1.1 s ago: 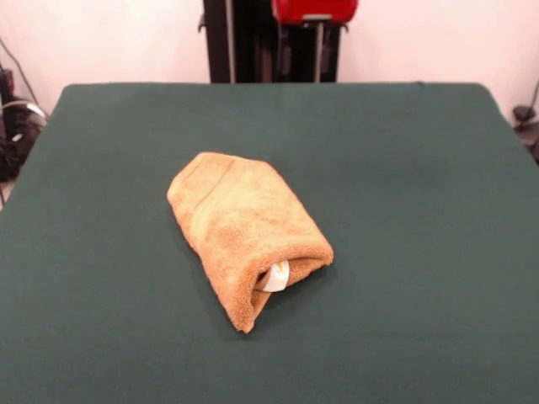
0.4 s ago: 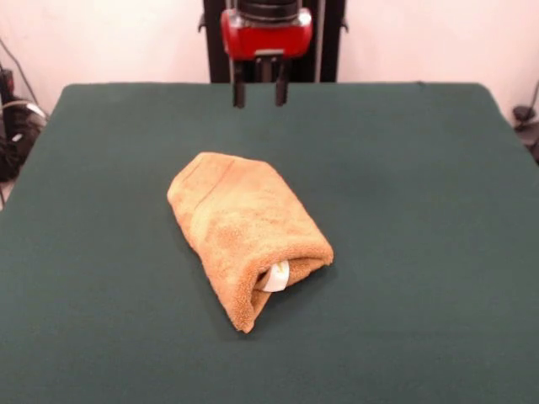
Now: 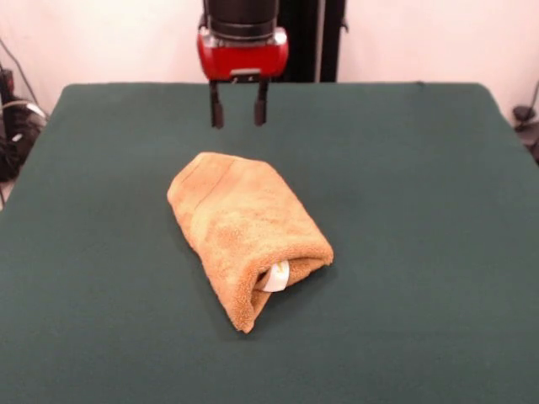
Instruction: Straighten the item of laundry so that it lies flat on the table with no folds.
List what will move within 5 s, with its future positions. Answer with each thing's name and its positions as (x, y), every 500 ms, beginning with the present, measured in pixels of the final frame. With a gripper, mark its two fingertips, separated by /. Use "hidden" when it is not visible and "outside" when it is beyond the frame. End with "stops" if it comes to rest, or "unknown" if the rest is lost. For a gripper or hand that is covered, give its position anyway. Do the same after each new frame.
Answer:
gripper: (258, 122)/(227, 124) (246, 140)/(215, 143) (236, 141)/(205, 143) (225, 144)/(195, 147) (227, 150)/(198, 154) (229, 148)/(201, 152) (226, 146)/(199, 151) (225, 148)/(198, 152) (228, 153)/(201, 158) (228, 156)/(202, 162) (228, 156)/(202, 162)

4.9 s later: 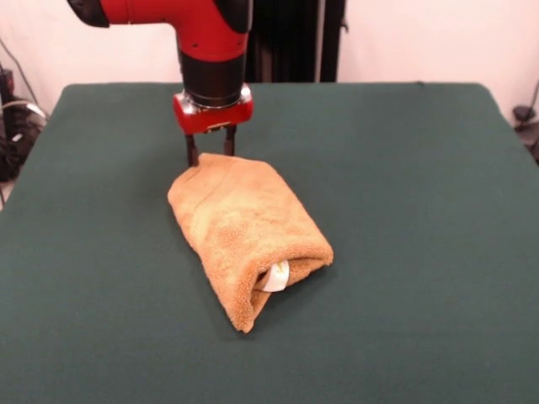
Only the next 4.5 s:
orange towel: (245, 230) (246, 230) (245, 231) (242, 232) (234, 224) (228, 214) (221, 206) (193, 168) (176, 144) (132, 112)
gripper: (228, 156)/(202, 162) (211, 161)/(205, 162) (208, 163)/(208, 163) (204, 162)/(204, 162) (173, 143)/(173, 143) (161, 121)/(161, 121) (155, 112)/(155, 112) (135, 74)/(135, 74) (119, 40)/(119, 40) (78, 5)/(78, 5)

